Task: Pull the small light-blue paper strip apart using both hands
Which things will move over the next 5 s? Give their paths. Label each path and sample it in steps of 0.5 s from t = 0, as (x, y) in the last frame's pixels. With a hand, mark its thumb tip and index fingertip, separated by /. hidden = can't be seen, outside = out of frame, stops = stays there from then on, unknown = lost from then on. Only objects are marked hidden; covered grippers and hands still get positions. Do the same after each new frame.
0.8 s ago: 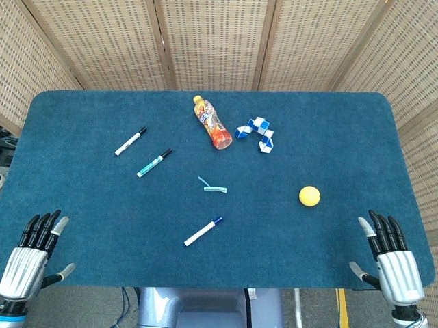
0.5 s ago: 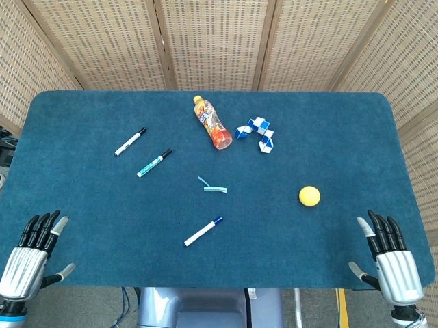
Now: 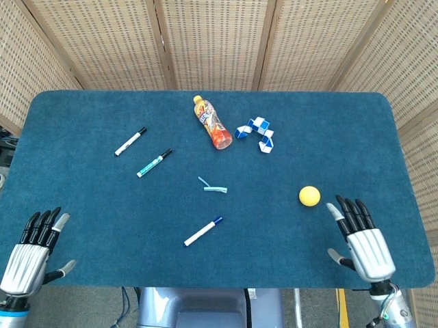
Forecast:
thin light-blue paper strip: (205, 182) (205, 182) (205, 182) (205, 182) (205, 182) (205, 182) (205, 182) (204, 183) (197, 188) (198, 194) (197, 195)
thick light-blue paper strip pad: (216, 189) (216, 189) (216, 189) (216, 189) (216, 189) (216, 189) (216, 189) (214, 190) (208, 193) (209, 198) (209, 199)
left hand: (75, 262)/(68, 215) (76, 256)/(70, 208) (77, 249)/(70, 202) (76, 247)/(70, 200) (75, 245)/(68, 198) (74, 244)/(67, 198) (73, 244)/(66, 197) (74, 242)/(69, 195) (91, 223)/(93, 179) (137, 197)/(150, 168) (171, 196)/(183, 178)
right hand: (329, 251)/(328, 204) (281, 213)/(274, 182) (231, 197)/(227, 176) (228, 195)/(224, 177) (225, 193)/(221, 179) (223, 192)/(220, 182) (222, 191)/(219, 182) (220, 191)/(217, 183) (215, 194)/(210, 184) (216, 197)/(210, 186) (216, 198)/(209, 187)

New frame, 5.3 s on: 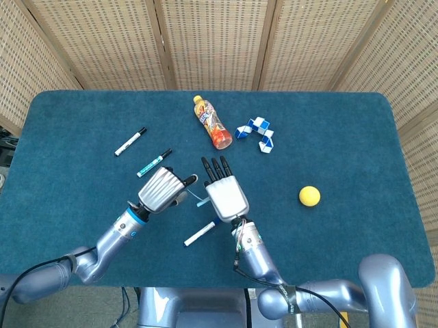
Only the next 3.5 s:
thin light-blue paper strip: (195, 195) (195, 194) (195, 194) (194, 194) (183, 190) (151, 182) (129, 186) (131, 195)
thick light-blue paper strip pad: (207, 200) (206, 198) (206, 198) (207, 198) (210, 195) (217, 194) (223, 194) (223, 194)
left hand: (185, 193)/(196, 178) (189, 192)/(197, 180) (190, 191)/(197, 181) (190, 191)/(197, 182) (178, 188)/(184, 178) (147, 181)/(153, 163) (115, 182)/(116, 147) (99, 189)/(92, 143)
right hand: (214, 199)/(207, 187) (212, 197)/(207, 186) (212, 197)/(206, 186) (213, 197)/(208, 186) (216, 195)/(211, 184) (221, 193)/(213, 171) (234, 189)/(223, 148) (250, 183)/(240, 139)

